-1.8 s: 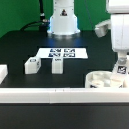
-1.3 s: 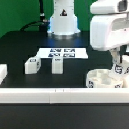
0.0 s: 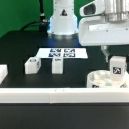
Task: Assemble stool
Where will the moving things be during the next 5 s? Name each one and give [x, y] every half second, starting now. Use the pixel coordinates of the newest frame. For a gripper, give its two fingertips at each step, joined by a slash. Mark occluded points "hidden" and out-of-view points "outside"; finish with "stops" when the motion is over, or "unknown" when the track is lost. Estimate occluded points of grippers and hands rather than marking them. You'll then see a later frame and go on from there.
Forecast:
gripper: [113, 62]/[126, 62] [113, 61]/[125, 63] [115, 61]/[122, 63] [119, 60]/[121, 63] [119, 58]/[122, 62] [116, 54]/[127, 56] [110, 51]/outside [105, 52]/outside [109, 53]/outside [112, 57]/outside [115, 61]/[125, 55]

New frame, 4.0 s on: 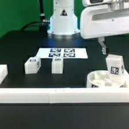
white tagged stool leg: [116, 69] [116, 69] [116, 69] [116, 68] [117, 68] [118, 68] [119, 68] [119, 68] [120, 69] stops
gripper: [109, 53]/outside [112, 57]/outside [115, 61]/[125, 55] [113, 65]/[122, 58] [115, 63]/[120, 60] [114, 63]/[124, 61] [113, 62]/[126, 62] [113, 62]/[127, 62] [117, 61]/[127, 63] [120, 60]/[127, 63] [123, 61]/[123, 63]

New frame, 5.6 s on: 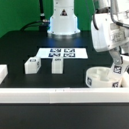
gripper: [125, 61]/[120, 63] [120, 50]/[114, 53] [116, 45]/[111, 47] [114, 45]/[112, 47] [90, 50]/[99, 50] [84, 51]/[100, 50] [80, 54]/[104, 54] [73, 55]/[98, 54] [54, 57]/[79, 56] [53, 58]/[77, 57] [49, 58]/[71, 58]

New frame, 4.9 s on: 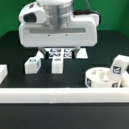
white tagged stool leg: [58, 65] [58, 65] [58, 65] [58, 65] [58, 65] hidden hidden [60, 55] [63, 53] [67, 52] [72, 51]
gripper: [48, 58]/[71, 58] [46, 58]/[67, 58] [44, 60]/[65, 60] [47, 64]/[68, 63] [47, 63]/[67, 63] [46, 67]/[66, 67] [50, 68]/[61, 68] [52, 60]/[63, 61] [56, 50]/[67, 50] [56, 52]/[68, 53] [64, 49]/[76, 49]

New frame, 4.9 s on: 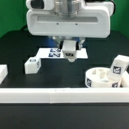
white tagged stool leg: [70, 50] [80, 52] [86, 54] [95, 56] [95, 60] [95, 63] [95, 66] [95, 67] [94, 68] stops
gripper: [64, 48]/[76, 49] [74, 46]/[87, 46] [83, 47]/[96, 47] [88, 48]/[102, 48] [89, 52]/[103, 52] [89, 55]/[102, 55] [90, 59]/[103, 59] [88, 59]/[104, 59] [81, 54]/[107, 55] [80, 54]/[105, 54] [81, 56]/[106, 56]

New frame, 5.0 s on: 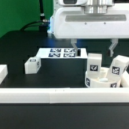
round white stool seat: [103, 79] [103, 79] [103, 79] [103, 78] [103, 77] [103, 77] [104, 78] [105, 80] [106, 82] stops
white tagged stool leg: [118, 69] [118, 69] [118, 69] [118, 68] [118, 65] [116, 62] [110, 61] [100, 63] [96, 65] stops
white tagged stool leg: [94, 68] [94, 68] [95, 68] [95, 68] [98, 67] [102, 67] [108, 67] [115, 68] stops
gripper: [81, 56]/[106, 56] [83, 59]/[104, 59] [89, 59]/[102, 59] [89, 59]/[102, 60] [96, 58]/[106, 61] [99, 58]/[106, 61] [109, 58]/[109, 62] [120, 59]/[116, 62] [121, 59]/[115, 62] [122, 59]/[114, 62] [124, 44]/[116, 45]

